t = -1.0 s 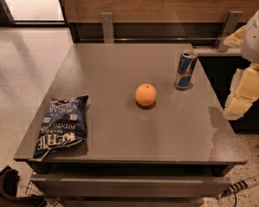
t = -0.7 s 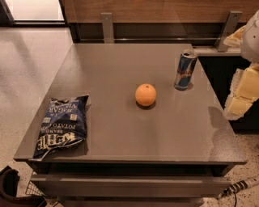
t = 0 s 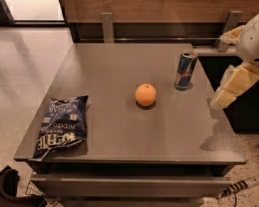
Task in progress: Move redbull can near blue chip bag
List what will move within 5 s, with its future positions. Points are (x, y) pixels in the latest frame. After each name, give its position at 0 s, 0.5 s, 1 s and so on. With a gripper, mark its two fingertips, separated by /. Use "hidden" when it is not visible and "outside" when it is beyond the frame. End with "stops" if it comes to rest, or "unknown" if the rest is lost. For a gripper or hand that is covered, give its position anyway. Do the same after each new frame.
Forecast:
robot gripper: (213, 107)/(221, 38) (205, 99)/(221, 37) (198, 96)/(223, 42) (193, 97)/(223, 51) (189, 96)/(223, 56) (184, 94)/(218, 56) (180, 91)/(212, 56) (173, 87)/(202, 56) (169, 82)/(194, 57) (172, 74)/(185, 61) (172, 72)/(182, 62)

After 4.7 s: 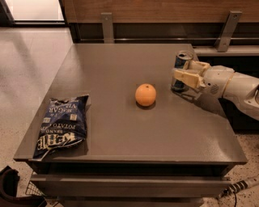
blue and silver Red Bull can: (182, 72) (180, 72) (180, 70) (179, 66) (179, 62) (164, 71) (145, 83) (122, 97) (107, 106) (101, 109) (101, 110)
robot gripper: (173, 72)/(183, 62) (171, 72)/(182, 62) (170, 70)/(181, 59) (170, 67)/(181, 55) (169, 63)/(180, 51) (153, 72)/(166, 60) (133, 86)/(147, 71) (111, 102)/(123, 85) (96, 112)/(106, 93) (90, 116)/(100, 97) (90, 116)/(100, 97)

